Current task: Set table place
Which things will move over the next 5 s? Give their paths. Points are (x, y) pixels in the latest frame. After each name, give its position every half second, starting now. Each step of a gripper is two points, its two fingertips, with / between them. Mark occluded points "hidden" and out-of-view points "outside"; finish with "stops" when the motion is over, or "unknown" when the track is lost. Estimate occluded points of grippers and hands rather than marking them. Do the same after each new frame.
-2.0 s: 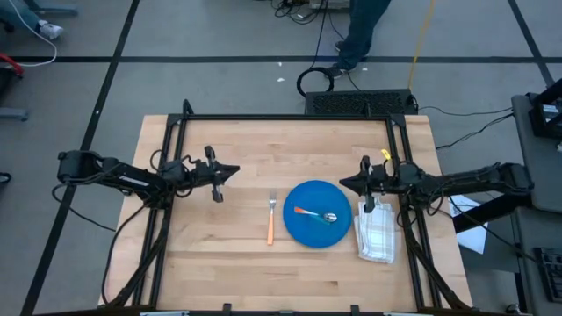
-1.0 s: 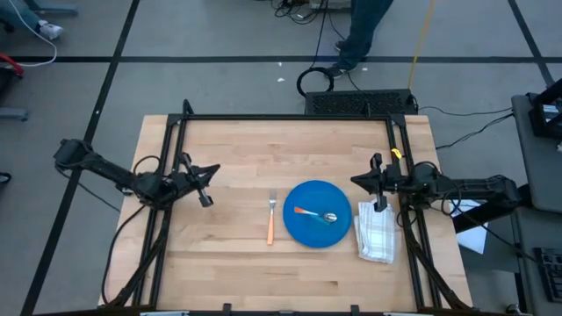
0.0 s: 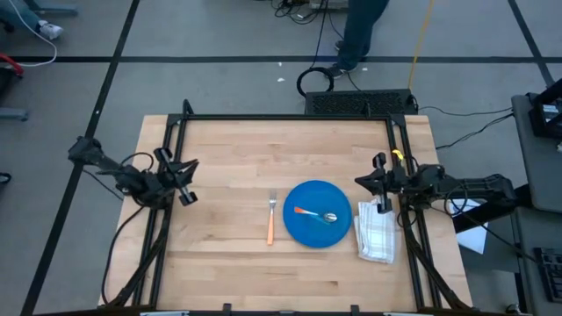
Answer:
robot's left gripper: (197, 161)/(199, 163) (212, 179)/(213, 181) (212, 163)/(213, 165) (204, 163)/(204, 164) (207, 173)/(207, 175) (211, 177)/(212, 179) (214, 181)/(214, 183) (217, 183)/(217, 185) (219, 186)/(219, 188) stops

